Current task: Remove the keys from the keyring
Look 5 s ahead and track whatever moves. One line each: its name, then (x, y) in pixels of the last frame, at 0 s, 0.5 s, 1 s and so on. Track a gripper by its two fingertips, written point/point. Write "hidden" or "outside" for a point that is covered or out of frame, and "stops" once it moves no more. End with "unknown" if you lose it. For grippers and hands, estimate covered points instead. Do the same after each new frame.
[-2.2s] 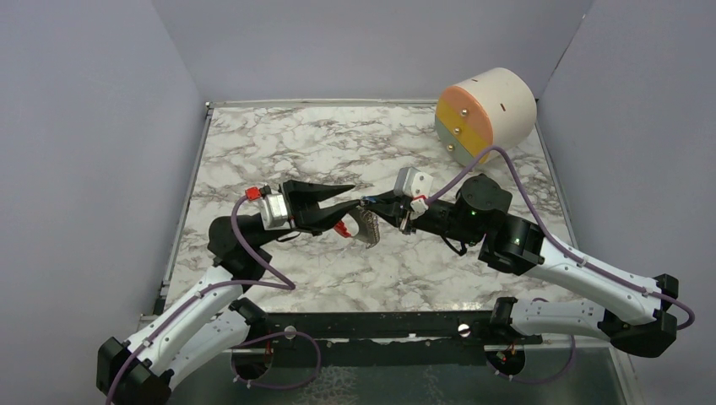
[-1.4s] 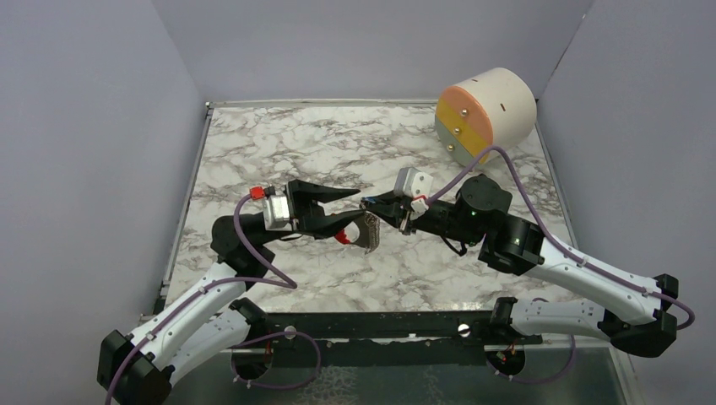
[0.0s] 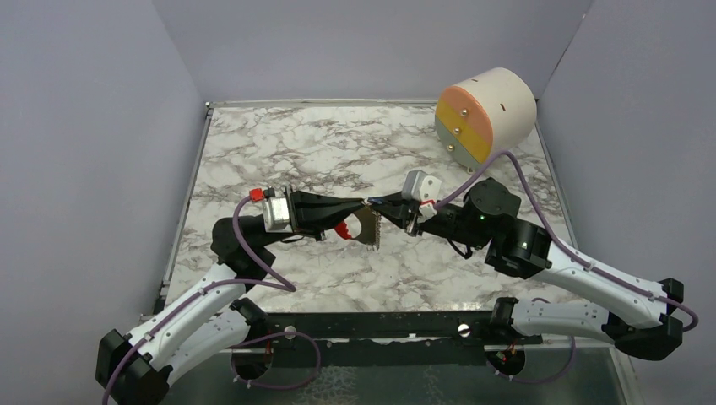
metal keyring holder with red handle: (360, 228) (357, 225) (355, 226) (354, 227) (355, 224) (356, 218) (354, 211) (349, 190) (343, 176) (352, 221) (362, 238)
key with blue tag: (376, 201) (376, 200) (376, 199) (373, 196) (370, 192) (372, 191) (374, 183) (370, 174) (358, 177) (356, 202) (366, 226)
robot's left gripper: (363, 199)/(363, 199) (359, 191)/(359, 191) (357, 185)/(357, 185) (356, 181)/(356, 182) (355, 176)/(355, 176) (357, 178)/(357, 178) (357, 166)/(357, 166) (364, 151)/(364, 151) (356, 160)/(356, 160) (338, 153)/(338, 153) (317, 144)/(318, 144)
robot's right gripper: (367, 201)/(368, 198) (367, 201)/(368, 198) (366, 201)/(367, 199) (363, 200)/(364, 197) (356, 197)/(357, 194) (365, 195)/(366, 193) (363, 185)/(364, 183) (362, 173)/(363, 170) (354, 186)/(355, 184) (355, 211)/(356, 209) (369, 221)/(370, 219)

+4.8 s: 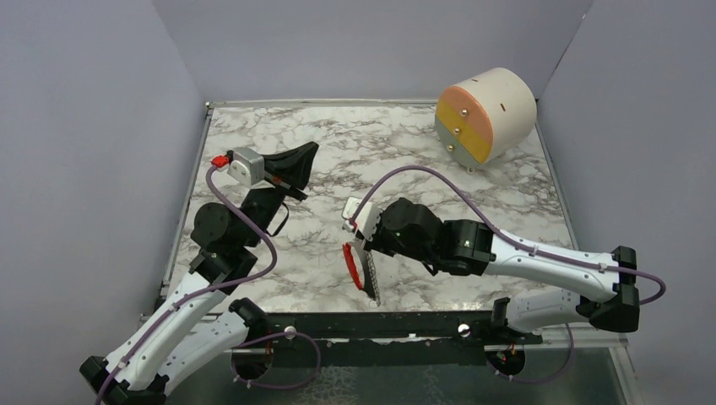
metal keyring holder with red handle: (361, 269) (363, 212) (367, 243) (373, 240) (365, 232) (368, 238) (361, 238) (367, 234) (370, 234) (369, 231) (371, 226)
key with blue tag: (361, 236) (373, 218) (378, 223) (379, 213) stops
robot's left gripper: (317, 142)/(317, 142) (313, 153)/(334, 166) (331, 166)/(339, 171) (352, 178)/(360, 188) (361, 193)/(364, 202) (369, 203)/(371, 211) (366, 205)/(367, 213) (366, 210)/(368, 223) (371, 214)/(371, 224) (373, 213)/(374, 220) (376, 214)/(376, 218)
robot's right gripper: (364, 229)/(365, 227) (370, 213)/(371, 211) stops

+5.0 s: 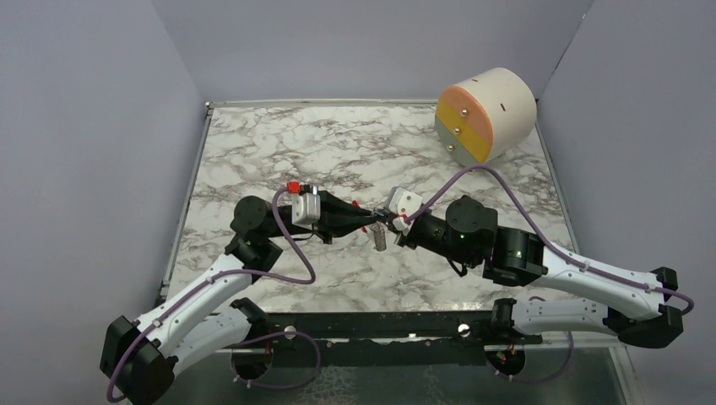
metal keyring holder with red handle: (371, 226) (368, 234) (367, 237) (367, 246) (371, 252) stops
key with blue tag: (380, 213) (379, 213) (383, 216) (386, 226) stops
robot's left gripper: (376, 213)/(376, 218) (372, 214)/(373, 224) (358, 203)/(362, 217) (370, 198)/(373, 213) (365, 221)/(365, 237) (375, 211)/(375, 224) stops
robot's right gripper: (374, 214)/(375, 212) (373, 213)/(374, 211) (375, 216)/(376, 214) (377, 227)/(378, 224) stops

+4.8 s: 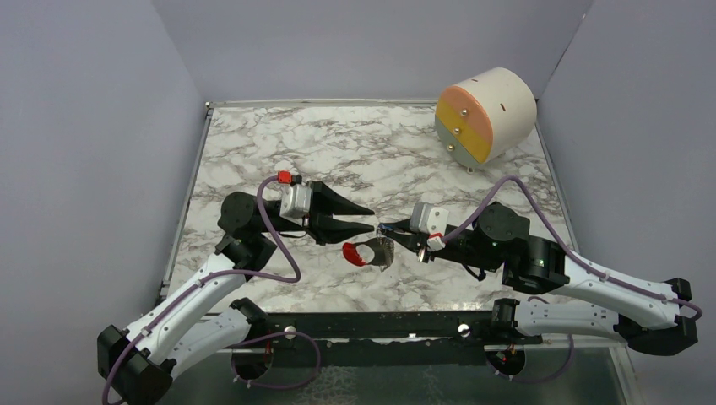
metal keyring holder with red handle: (369, 253) (369, 253) (370, 252) (371, 250) (373, 240) (373, 234) (368, 213) (356, 187) (345, 178) (333, 173) hidden
key with blue tag: (387, 229) (387, 229) (386, 229) (387, 227) (390, 218) (389, 205) (390, 197) (381, 189) hidden hidden hidden
robot's left gripper: (375, 213)/(374, 226) (379, 220)/(378, 232) (382, 223)/(381, 234) (381, 228)/(381, 229) (384, 217)/(384, 217) (385, 194)/(385, 194) (377, 184)/(377, 184) (364, 167)/(364, 167) (333, 154)/(333, 154) (334, 161)/(334, 161) (336, 176)/(336, 176)
robot's right gripper: (377, 229)/(378, 226) (376, 229)/(377, 226) (376, 229)/(377, 226) (377, 228)/(378, 225) (381, 219)/(381, 217) (383, 204)/(384, 201) (382, 193)/(384, 190) (378, 190)/(379, 188) (381, 148)/(383, 146) (386, 148)/(387, 147) (377, 165)/(378, 164)

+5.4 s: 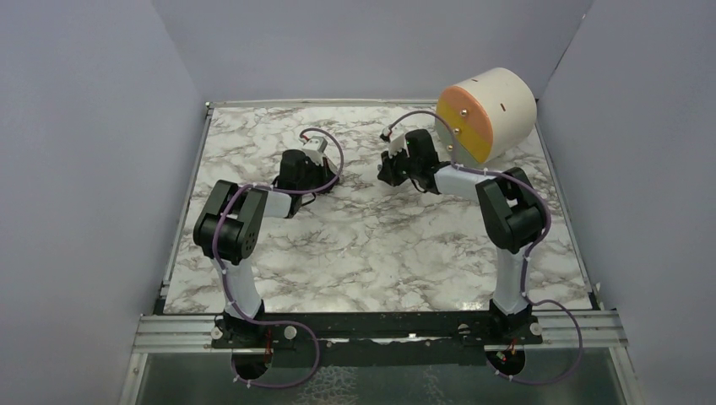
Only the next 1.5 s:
robot's left gripper: (338, 177)/(338, 177) (333, 181)/(345, 183) (316, 167)/(341, 172) (294, 168)/(323, 171)
robot's right gripper: (379, 177)/(380, 176) (378, 180)/(386, 175) (386, 166)/(395, 160) (408, 162)/(420, 155)

